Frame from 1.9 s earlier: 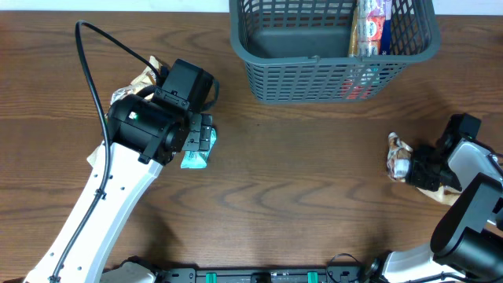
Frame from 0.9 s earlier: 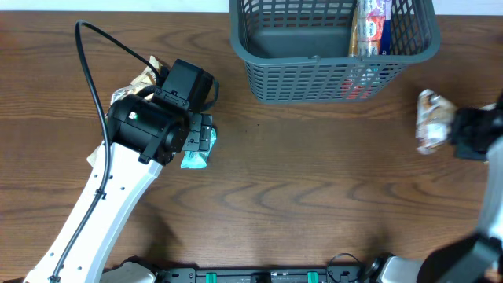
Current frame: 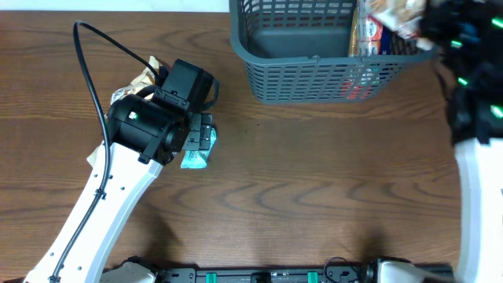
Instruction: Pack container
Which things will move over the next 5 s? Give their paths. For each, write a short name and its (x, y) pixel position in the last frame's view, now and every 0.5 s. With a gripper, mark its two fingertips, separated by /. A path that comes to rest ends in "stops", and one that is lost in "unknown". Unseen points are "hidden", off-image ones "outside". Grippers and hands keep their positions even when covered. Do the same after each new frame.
beige and brown snack bag: (402, 13) (366, 28) (369, 28) (314, 46) (299, 52) stops
robot's left gripper: (146, 125)/(194, 130) (146, 125)/(194, 130) (146, 125)/(194, 130) (146, 125)/(194, 130) (146, 126)/(194, 130) (153, 107)/(201, 108) (132, 101)/(179, 90) (108, 137)/(127, 100) (144, 150)/(148, 113) (131, 165)/(135, 130) (134, 174)/(136, 139)
robot's right gripper: outside (379, 22)/(380, 23) (381, 24)/(389, 26) (377, 13)/(400, 19) outside (498, 35)/outside outside (501, 79)/outside (487, 81)/outside (499, 86)/outside (491, 84)/outside

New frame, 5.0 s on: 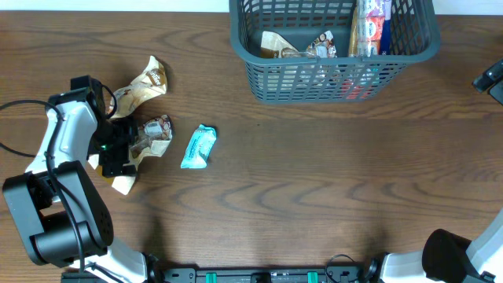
beige and brown snack bag: (130, 152) (134, 152) (135, 152) (136, 152) (139, 152) (141, 151) (160, 106) (190, 32) (259, 16) (275, 26) (272, 31)
robot's left gripper: (134, 174)/(136, 139) (134, 166)/(140, 131) (133, 161)/(139, 126) (137, 165)/(137, 132) (147, 164)/(146, 132) (147, 148)/(148, 146) (152, 110)/(153, 108) (167, 2)/outside outside (266, 8)/(269, 7) (255, 14)/(276, 9)

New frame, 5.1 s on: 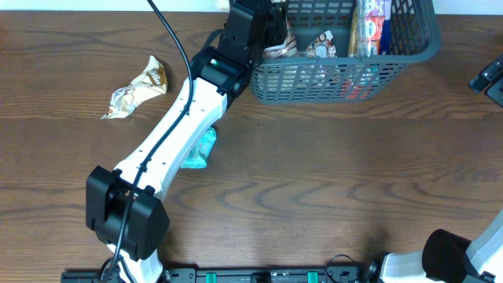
beige and brown snack bag: (271, 32) (301, 43) stops
robot's left gripper: (255, 13)/(277, 8) (251, 10)/(278, 4) (102, 37)/outside (132, 85)/(149, 44) (129, 84)/(129, 43) (141, 108)/(134, 74) (137, 111)/(127, 79) (131, 82)/(119, 47) (137, 67)/(121, 32) (150, 73)/(141, 38) (146, 93)/(136, 60)
robot's right gripper: (485, 84)/outside (485, 84)/outside (482, 84)/outside (469, 80)/outside (463, 78)/outside (459, 76)/(501, 110) stops

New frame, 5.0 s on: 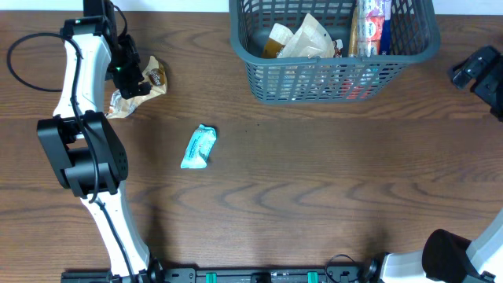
beige and brown snack bag: (139, 90) (139, 90) (139, 90) (139, 90) (140, 90) (142, 91) (146, 91) (157, 71) (178, 28) (199, 14) (300, 17)
robot's left gripper: (146, 93)/(136, 60) (145, 102)/(133, 72) (138, 115)/(128, 87) (136, 117)/(125, 89) (137, 120)/(126, 92) (137, 127)/(128, 100) (133, 115)/(132, 113) (131, 106)/(131, 105) (121, 13)/(122, 11) outside outside

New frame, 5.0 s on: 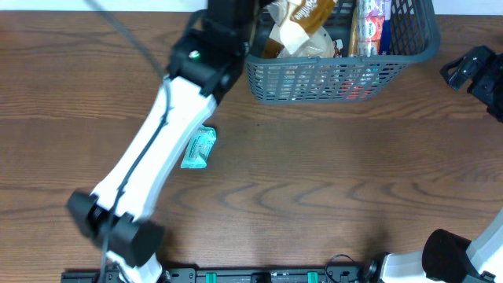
beige and brown snack bag: (303, 43) (303, 43) (311, 43) (317, 43) stops
beige and brown snack bag: (300, 17) (307, 30) (288, 45) (279, 44) stops
robot's left gripper: outside outside outside (156, 11)/outside (134, 99)/(187, 86) (135, 109)/(182, 90) (173, 141)/(209, 120) (174, 159)/(212, 156) (182, 139)/(218, 144) (177, 146)/(213, 151) (179, 149)/(212, 153)
robot's right gripper: (448, 75)/(493, 105) (446, 75)/(490, 104) (446, 75)/(490, 104) (445, 75)/(490, 103) (435, 74)/(479, 98) (456, 107)/outside (459, 110)/outside (463, 112)/outside (462, 108)/outside stops

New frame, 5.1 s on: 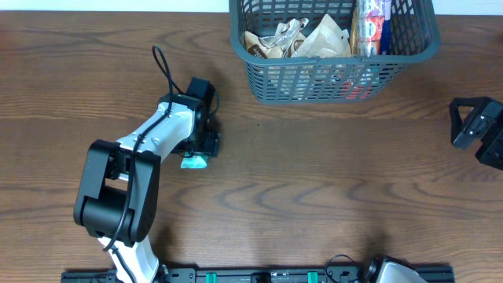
small teal packet: (199, 147) (197, 148) (189, 76) hidden hidden hidden hidden (275, 61) stops
robot's left gripper: (184, 149)/(209, 153) (193, 153)/(195, 153) (181, 72)/(183, 72) (251, 12)/(254, 13) outside (285, 1)/(288, 2) (260, 3)/(281, 5) outside/(287, 3) outside (90, 5)/outside (92, 17)/(154, 8)
robot's right gripper: (461, 108)/outside (461, 107)/outside (461, 107)/outside (461, 107)/outside (461, 107)/outside (460, 107)/outside (460, 107)/outside (460, 107)/outside (453, 114)/outside (411, 171)/(468, 180) (385, 191)/(435, 192)

